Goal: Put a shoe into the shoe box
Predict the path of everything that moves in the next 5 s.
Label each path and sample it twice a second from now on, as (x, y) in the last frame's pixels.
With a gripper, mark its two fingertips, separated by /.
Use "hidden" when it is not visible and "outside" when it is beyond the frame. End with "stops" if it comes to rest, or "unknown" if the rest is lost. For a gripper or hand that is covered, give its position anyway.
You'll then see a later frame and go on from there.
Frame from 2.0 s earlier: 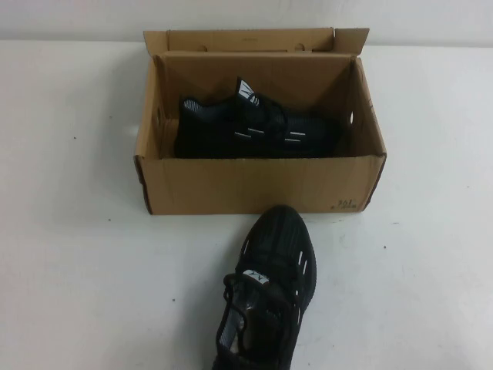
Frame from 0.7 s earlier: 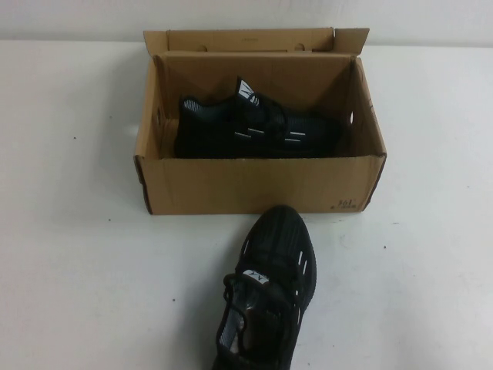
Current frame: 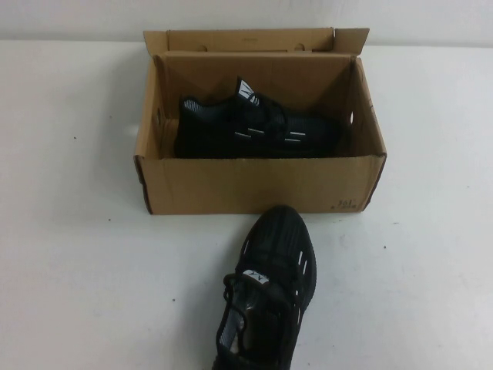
black sneaker: (266, 297) (266, 297) (266, 297) (266, 297) (266, 297) (266, 297) (266, 297) (265, 298) (274, 277) (301, 224) (329, 212)
robot's left gripper: outside outside outside outside outside outside outside outside outside (1, 298)/(1, 298) (133, 254)/(134, 254)
robot's right gripper: outside outside outside (452, 255)/(453, 255) (300, 285)/(303, 284) (205, 311)/(228, 303) (189, 314)/(246, 302) (213, 332)/(242, 323) (236, 326)/(237, 325) (285, 250)/(285, 249) (364, 231)/(365, 230)

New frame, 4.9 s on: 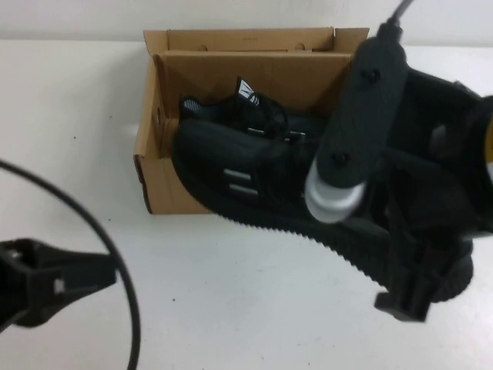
black sneaker: (324, 208) (350, 225) (360, 221) (332, 217) (304, 214) (299, 218) (294, 222) (290, 224) (287, 221) (283, 218) (275, 225)
robot's left gripper: (110, 269)/(110, 269) (195, 192)/(195, 192) (193, 174)/(202, 158) (189, 176)/(204, 147) (193, 164)/(199, 153) (196, 170)/(200, 164) (185, 160)/(190, 156) (189, 150)/(194, 146) (190, 151)/(195, 147) (186, 147)/(190, 144) (183, 146)/(194, 137)
robot's right gripper: (352, 217)/(352, 216) (379, 228)/(379, 227) (384, 220)/(384, 219) (353, 207)/(354, 206) (317, 223)/(317, 222) (296, 263)/(318, 217) (309, 237)/(372, 222) (323, 131)/(375, 182) (294, 147)/(344, 199) (270, 185)/(283, 197) (270, 189)/(272, 190)

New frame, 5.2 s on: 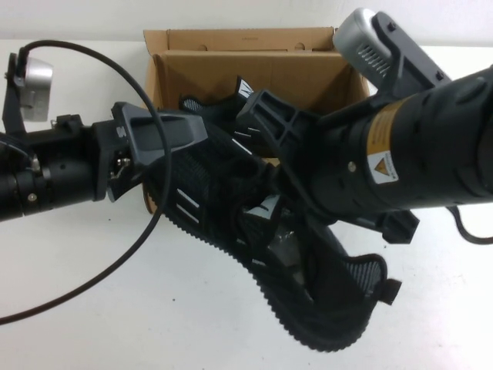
black sneaker: (271, 230) (281, 227) (324, 189) (330, 119) (279, 94) (257, 82) (254, 112) (255, 138) (255, 144) stops
robot's left gripper: (180, 152)/(203, 132) (155, 152)/(187, 133) (151, 151)/(183, 136) (173, 182)/(173, 182) (123, 190)/(123, 190) (118, 200)/(118, 200) (118, 200)/(118, 200) (118, 200)/(118, 200) (118, 200)/(118, 200) (120, 204)/(120, 204) (117, 250)/(117, 250)
robot's right gripper: (269, 186)/(270, 187) (304, 139)/(305, 140) (359, 107)/(360, 108) (346, 42)/(347, 43) (301, 24)/(301, 25) (264, 8)/(265, 9) (260, 45)/(260, 46) (270, 89)/(271, 90) (265, 120)/(265, 121) (261, 117)/(262, 119) (248, 102)/(280, 130)

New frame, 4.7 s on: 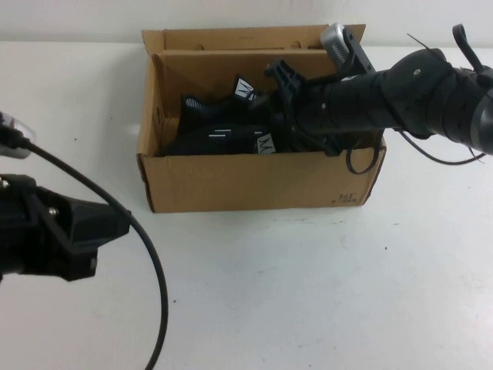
robot's left gripper: (125, 217)/(126, 217) (93, 255)/(93, 256) outside outside outside outside outside outside outside stops
robot's right gripper: (253, 108)/(270, 129) (255, 92)/(291, 113) outside outside outside outside outside outside outside outside outside

